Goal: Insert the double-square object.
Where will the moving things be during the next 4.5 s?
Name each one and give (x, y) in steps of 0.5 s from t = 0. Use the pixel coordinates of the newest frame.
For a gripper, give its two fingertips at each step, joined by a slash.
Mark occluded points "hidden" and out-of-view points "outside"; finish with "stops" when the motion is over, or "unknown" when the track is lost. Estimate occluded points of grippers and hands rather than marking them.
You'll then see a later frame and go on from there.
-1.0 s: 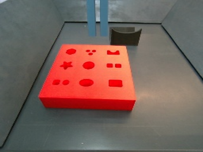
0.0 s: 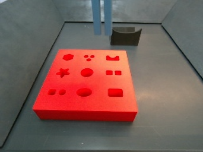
blue double-square peg: (102, 10) (107, 10) (118, 6) (123, 9) (127, 13) (125, 21) (122, 33) (120, 42) (118, 51) (116, 58)
gripper: outside outside outside outside outside (135, 8)/(116, 9) (133, 20)/(114, 20) (127, 38)/(110, 36) (124, 48)/(109, 47) (123, 55)/(109, 54)

